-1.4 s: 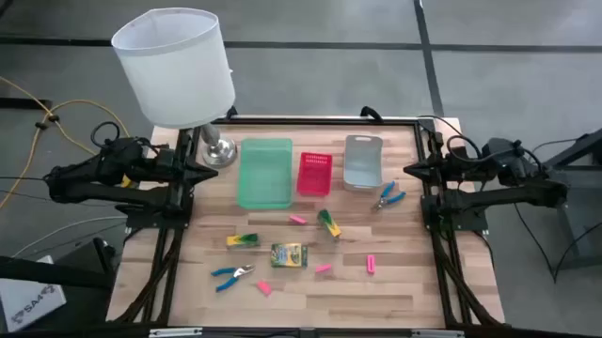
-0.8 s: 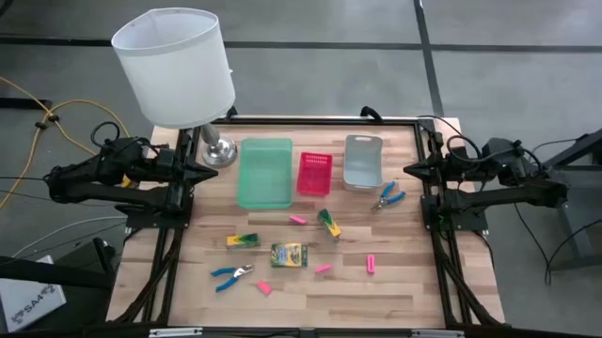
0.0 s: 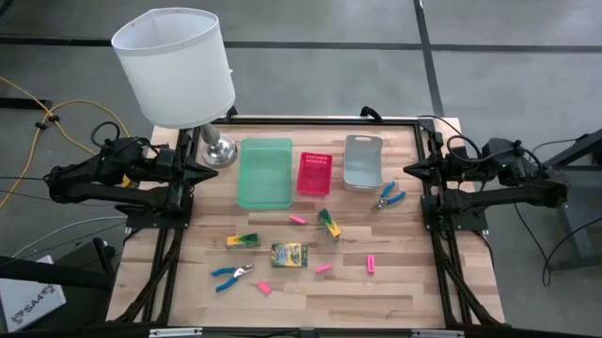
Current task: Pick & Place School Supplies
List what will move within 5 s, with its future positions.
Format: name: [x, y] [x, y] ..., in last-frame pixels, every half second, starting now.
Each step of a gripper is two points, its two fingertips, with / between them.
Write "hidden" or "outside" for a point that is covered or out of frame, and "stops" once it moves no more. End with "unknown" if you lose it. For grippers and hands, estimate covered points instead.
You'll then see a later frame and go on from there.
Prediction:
robot's left gripper: [223, 174]/[222, 174] [223, 174]/[223, 174] [222, 174]/[222, 174] [222, 174]/[222, 174] [223, 174]/[223, 174] [235, 180]/[235, 180] [234, 183]/[234, 183] [241, 203]/[241, 203] [240, 216]/[240, 216] [242, 226]/[242, 226] [242, 230]/[242, 230]

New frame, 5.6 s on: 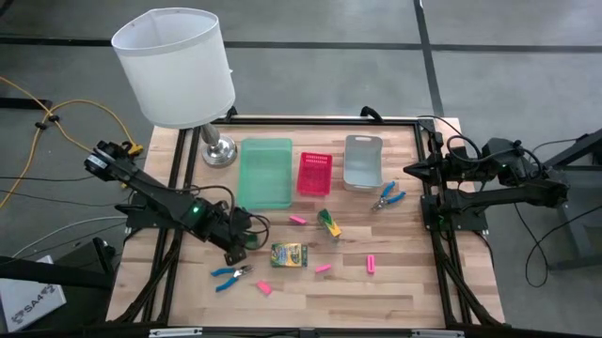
robot's left gripper: [241, 236]/[241, 236] [239, 234]/[241, 240] [238, 236]/[240, 246] [240, 233]/[242, 244] [239, 234]/[240, 246] [240, 234]/[242, 245] [239, 232]/[241, 243] [239, 235]/[240, 241] [241, 236]/[242, 242] [248, 230]/[249, 236] [253, 198]/[253, 204]

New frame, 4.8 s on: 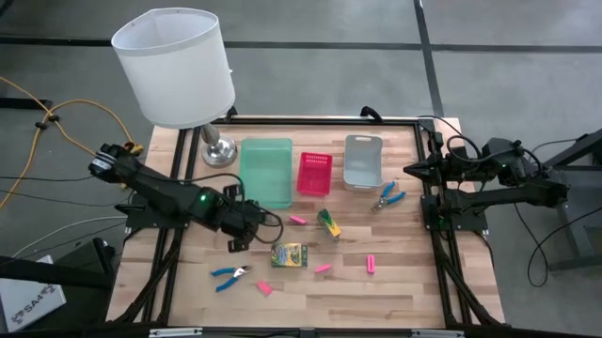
robot's left gripper: [249, 213]/[250, 220] [256, 177]/[256, 183] [264, 163]/[265, 169] [265, 158]/[266, 164] [264, 155]/[265, 160] [268, 152]/[268, 158] [269, 151]/[269, 156] [269, 147]/[270, 153] [269, 150]/[270, 156] [269, 152]/[269, 159] [269, 157]/[270, 167]

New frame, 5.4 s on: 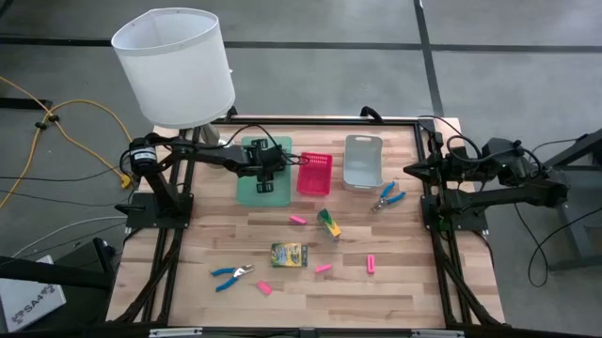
robot's left gripper: [267, 161]/[268, 170] [267, 160]/[268, 169] [270, 159]/[271, 168] [270, 158]/[271, 168] [271, 155]/[272, 166] [274, 161]/[275, 172] [271, 176]/[272, 189] [270, 191]/[270, 204] [270, 205]/[270, 218] [273, 228]/[273, 240] [282, 223]/[281, 235]

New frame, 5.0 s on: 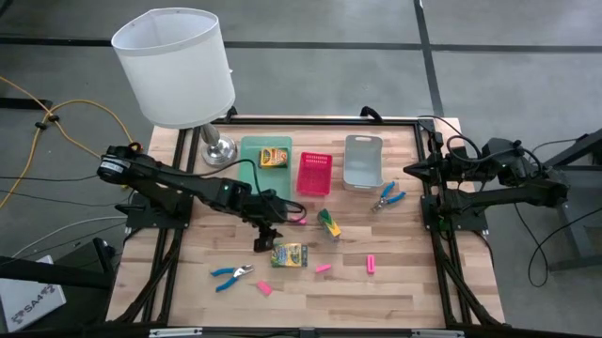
robot's left gripper: [282, 223]/[282, 236] [284, 225]/[283, 238] [285, 225]/[284, 238] [288, 225]/[286, 238] [287, 227]/[285, 240] [282, 235]/[279, 248] [273, 238]/[268, 252] [268, 237]/[264, 252] [264, 234]/[261, 248] stops
robot's right gripper: [401, 170]/[401, 170] [401, 170]/[401, 170] [401, 170]/[401, 170] [368, 185]/[368, 185] [350, 215]/[350, 215] [336, 241]/[336, 241] [331, 237]/[331, 237] [321, 251]/[321, 251] [320, 261]/[320, 261] [305, 272]/[305, 272] [313, 263]/[313, 263]

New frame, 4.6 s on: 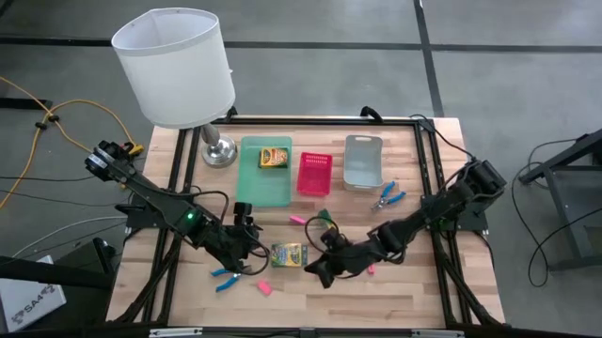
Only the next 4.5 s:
robot's left gripper: [262, 229]/[260, 244] [262, 229]/[260, 244] [261, 229]/[259, 243] [261, 229]/[259, 243] [260, 228]/[258, 243] [260, 228]/[257, 243] [255, 242]/[252, 255] [258, 249]/[256, 262] [260, 251]/[258, 260] [264, 259]/[264, 259]

